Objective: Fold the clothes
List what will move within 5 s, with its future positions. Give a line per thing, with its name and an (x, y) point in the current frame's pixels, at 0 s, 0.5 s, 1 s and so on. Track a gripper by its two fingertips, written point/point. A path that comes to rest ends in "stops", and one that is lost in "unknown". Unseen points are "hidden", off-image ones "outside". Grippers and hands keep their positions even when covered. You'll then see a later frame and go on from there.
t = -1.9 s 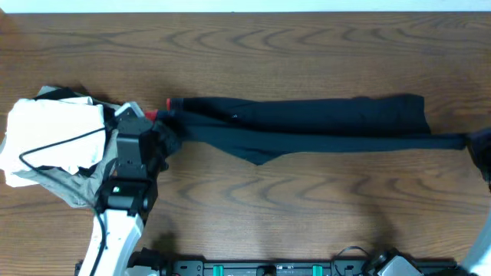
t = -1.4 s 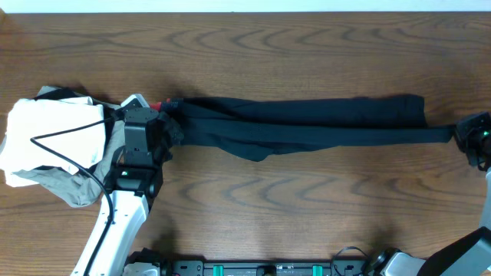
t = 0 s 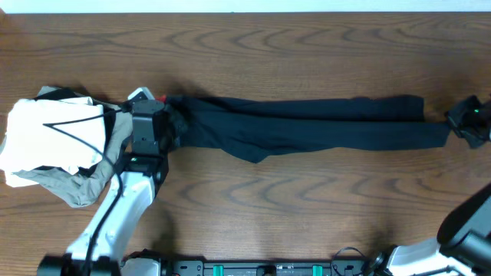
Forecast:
black leggings with red-trimmed waistband: (292, 126) (289, 124) (286, 123) (284, 121) (282, 120) (282, 120) (282, 121) (284, 122) (286, 124) (287, 127) (288, 129)
robot's left gripper: (170, 110)/(170, 110) (170, 98)/(182, 90) (170, 100)/(185, 89) (159, 104)/(174, 96) (168, 66)/(189, 61) (173, 74)/(194, 70) (181, 77)/(201, 74) (197, 78)/(201, 78) (193, 77)/(194, 77) (167, 124)/(168, 124) (158, 116)/(159, 116)
robot's right gripper: (452, 122)/(452, 122) (429, 95)/(430, 97) (419, 93)/(423, 100) (420, 103)/(426, 111) (417, 111)/(424, 119) (417, 111)/(424, 119) (418, 111)/(425, 119) (418, 111)/(425, 119) (419, 112)/(426, 120) stops

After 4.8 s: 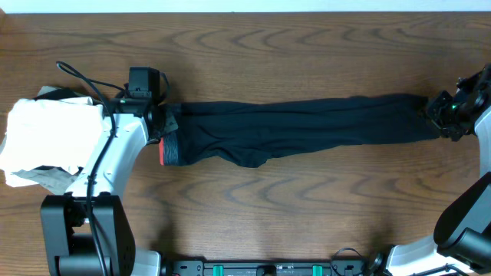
black leggings with red-trimmed waistband: (287, 129) (288, 128) (288, 128) (288, 128) (292, 128) (309, 129) (326, 129) (335, 130) (328, 129) (314, 128) (308, 128)
robot's left gripper: (158, 126)/(159, 126) (159, 116)/(160, 116) (162, 126)/(163, 125) (159, 119)/(166, 116) (159, 121)/(167, 118) (156, 122)/(171, 117) (174, 113)/(195, 108) (211, 129)/(232, 128) (197, 133)/(218, 131) (188, 133)/(209, 129) (188, 133)/(209, 129)
robot's right gripper: (419, 112)/(427, 121) (414, 117)/(423, 125) (420, 111)/(438, 123) (414, 114)/(434, 125) (404, 107)/(420, 115) (411, 114)/(411, 114) (474, 126)/(474, 126) (455, 120)/(455, 120) (431, 103)/(431, 103) (369, 102)/(369, 102) (342, 104)/(352, 106)

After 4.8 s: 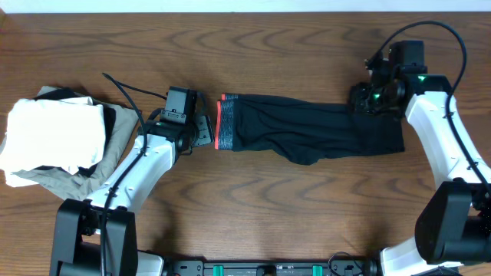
black leggings with red-trimmed waistband: (308, 128) (308, 128) (308, 128) (309, 128) (309, 129) (299, 133) (296, 134) stops
robot's left gripper: (188, 133)/(209, 129) (187, 133)/(210, 129) (200, 140)/(226, 134) (224, 140)/(245, 132) (235, 146)/(239, 144) (216, 156)/(229, 147) (202, 164)/(220, 144) (203, 166)/(217, 142) (215, 164)/(221, 139) (198, 139)/(204, 118) (205, 152)/(211, 130)
robot's right gripper: (350, 103)/(357, 105) (345, 105)/(356, 107) (348, 111)/(357, 112) (348, 112)/(357, 113) (349, 113)/(358, 114) (350, 114)/(358, 115) (350, 114)/(358, 115) (350, 115)/(358, 116) (350, 116)/(359, 117) stops

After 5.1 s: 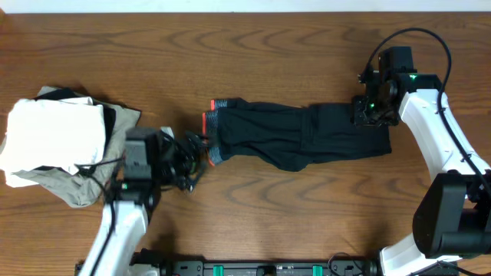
black leggings with red-trimmed waistband: (295, 133) (295, 133) (295, 133) (294, 133) (294, 133) (294, 132) (294, 133) (285, 135) (245, 142) (251, 142) (269, 142)
robot's left gripper: (205, 163)/(216, 138) (222, 161)/(233, 134) (225, 164)/(231, 134) (214, 159)/(218, 133) (206, 148)/(211, 129) (203, 152)/(211, 135) (208, 153)/(215, 138) (206, 140)/(207, 139) (151, 136)/(152, 136) (178, 108)/(179, 108) (254, 129)/(255, 130)
robot's right gripper: (353, 119)/(362, 120) (355, 120)/(363, 121) (355, 121)/(364, 121) (355, 122)/(364, 122) (355, 122)/(364, 123) (356, 122)/(365, 123) (356, 123)/(365, 123) (356, 125)/(365, 125) (369, 122)/(378, 124) (377, 122)/(385, 125) (374, 125)/(383, 127)

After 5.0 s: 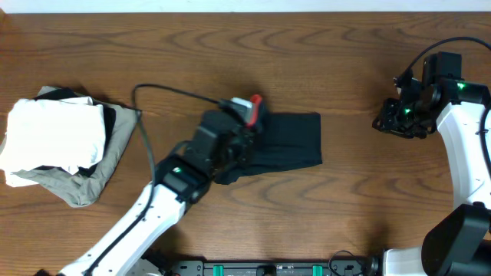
black leggings with red-trimmed waistband: (269, 142) (275, 143) (282, 145) (288, 147) (291, 150) (292, 151) (292, 151) (292, 151) (292, 151) (302, 145) (304, 150)
robot's left gripper: (254, 129)/(255, 130) (282, 123)/(283, 124) (307, 142)/(308, 143) (323, 135)/(324, 136) (320, 150)/(336, 166) (221, 119)/(245, 123) (218, 121)/(242, 124) stops
robot's right gripper: (374, 125)/(383, 127) (374, 125)/(382, 128) (374, 125)/(382, 128) (373, 126)/(382, 128) (370, 122)/(380, 125) (319, 124)/(331, 121) (301, 127)/(313, 125) (295, 130)/(306, 128) (302, 135)/(302, 135) (342, 118)/(342, 118) (355, 142)/(360, 142)

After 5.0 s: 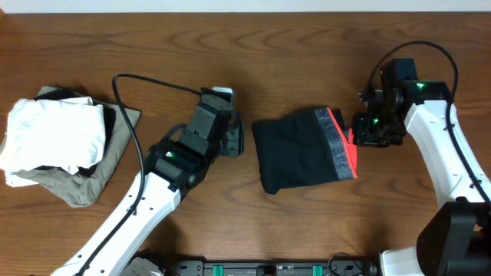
black leggings with red-trimmed waistband: (304, 150) (304, 150) (304, 150) (304, 150) (304, 150) (304, 150) (304, 150) (304, 150) (302, 147) (299, 138) (298, 137)
robot's left gripper: (218, 123)/(242, 126) (218, 123)/(242, 127) (218, 124)/(242, 127) (218, 124)/(242, 128) (218, 124)/(242, 128) (218, 124)/(242, 128) (221, 114)/(250, 120) (255, 103)/(279, 114) (254, 127)/(276, 136) (261, 179)/(273, 182) (242, 163)/(254, 165)
robot's right gripper: (355, 142)/(360, 142) (334, 122)/(346, 122) (328, 132)/(332, 132) (342, 121)/(351, 122) (331, 129)/(343, 131) (347, 134)/(347, 134) (362, 134)/(364, 134) (346, 143)/(349, 143) (326, 160)/(331, 160) (312, 123)/(324, 123) (316, 121)/(331, 120)

